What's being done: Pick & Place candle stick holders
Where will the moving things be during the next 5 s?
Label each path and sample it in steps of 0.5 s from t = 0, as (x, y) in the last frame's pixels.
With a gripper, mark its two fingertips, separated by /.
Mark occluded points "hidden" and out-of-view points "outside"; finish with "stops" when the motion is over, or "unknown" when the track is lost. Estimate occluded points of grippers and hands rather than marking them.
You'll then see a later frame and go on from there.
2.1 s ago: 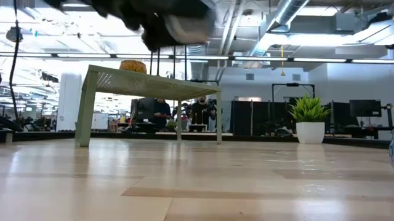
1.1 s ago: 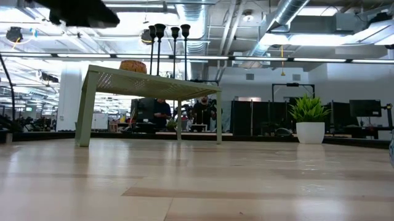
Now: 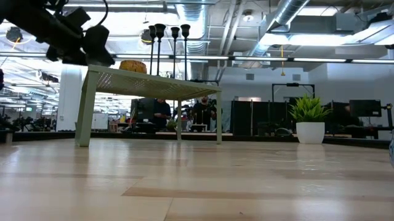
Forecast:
left gripper: (114, 63)/(102, 65) (107, 74)/(95, 77) (104, 80)/(92, 83) (104, 81)/(91, 84) (107, 80)/(92, 83) (117, 73)/(93, 77) (121, 67)/(102, 70) (119, 68)/(106, 70) (116, 71)/(107, 72) stops

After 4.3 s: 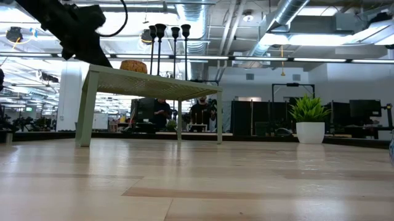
left gripper: (114, 72)/(108, 73) (114, 72)/(108, 72) (113, 71)/(107, 72) (119, 47)/(111, 48) outside outside outside outside outside outside outside

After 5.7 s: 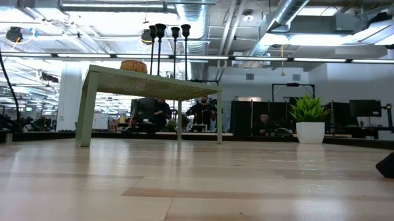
blue patterned candle holder: hidden (393, 150) (263, 70) (166, 19) (126, 17) (109, 35) (106, 46) (109, 51) (110, 54) (111, 58) (111, 58)
right gripper: (376, 166)/(393, 167) (358, 163)/(393, 165) (227, 70)/(270, 83) (133, 10)/(176, 32) (98, 7)/(134, 29) (82, 27)/(121, 46) (79, 41)/(118, 56) (83, 47)/(122, 61) (84, 51)/(123, 63) (86, 54)/(125, 66) (84, 55)/(124, 66)

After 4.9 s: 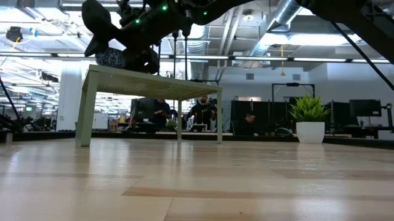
right gripper: (85, 55)/(125, 66) (82, 52)/(122, 65) (79, 50)/(126, 66) outside outside outside (102, 47)/(107, 48) (107, 52)/(111, 54) (106, 45)/(110, 47) outside outside

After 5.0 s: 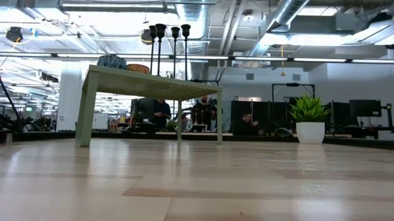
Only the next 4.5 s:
left gripper: outside outside (80, 0)/(74, 0) (77, 11)/(71, 14) (68, 22)/(58, 31) (58, 32)/(42, 48) (47, 42)/(26, 66) stops
right gripper: outside (311, 0)/(315, 2) (315, 21)/(318, 24) (313, 49)/(316, 52) (314, 54)/(317, 57) (316, 52)/(319, 55) stops

